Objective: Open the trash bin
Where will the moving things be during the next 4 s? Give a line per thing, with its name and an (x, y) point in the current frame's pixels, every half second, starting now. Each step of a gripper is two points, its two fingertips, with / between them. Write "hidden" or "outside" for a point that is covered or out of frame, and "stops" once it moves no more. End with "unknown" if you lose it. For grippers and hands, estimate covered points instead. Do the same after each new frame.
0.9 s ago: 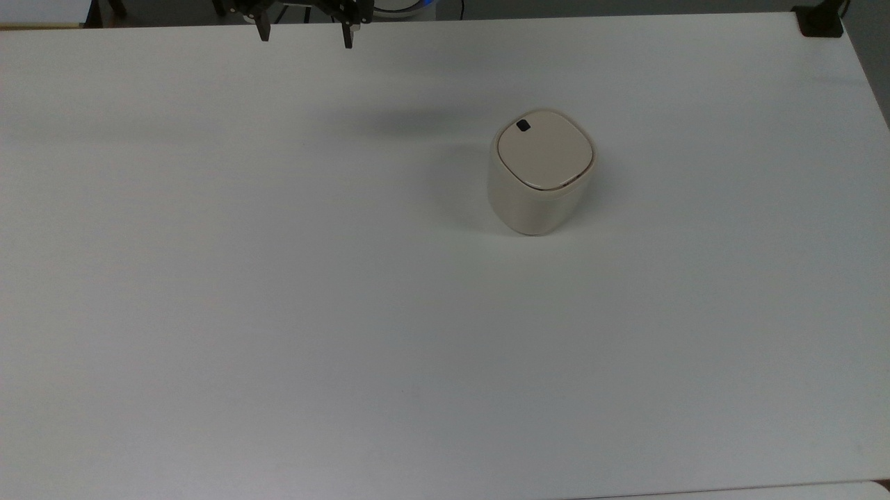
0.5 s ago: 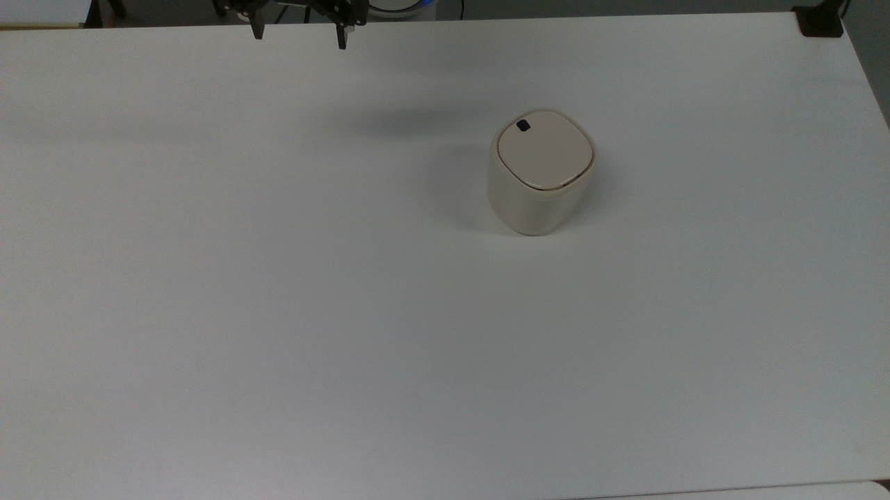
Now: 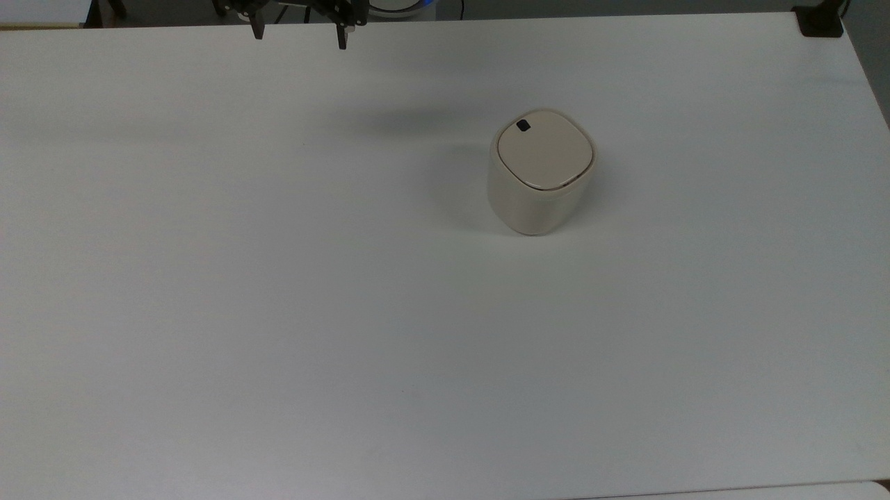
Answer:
gripper: (265, 34)/(340, 44) (266, 34)/(342, 44) (280, 52)/(346, 60) (372, 83)/(385, 81) (495, 114)/(495, 114) (523, 131)/(523, 130) (538, 147)/(539, 146) (512, 121)/(512, 121) (353, 64)/(392, 58)

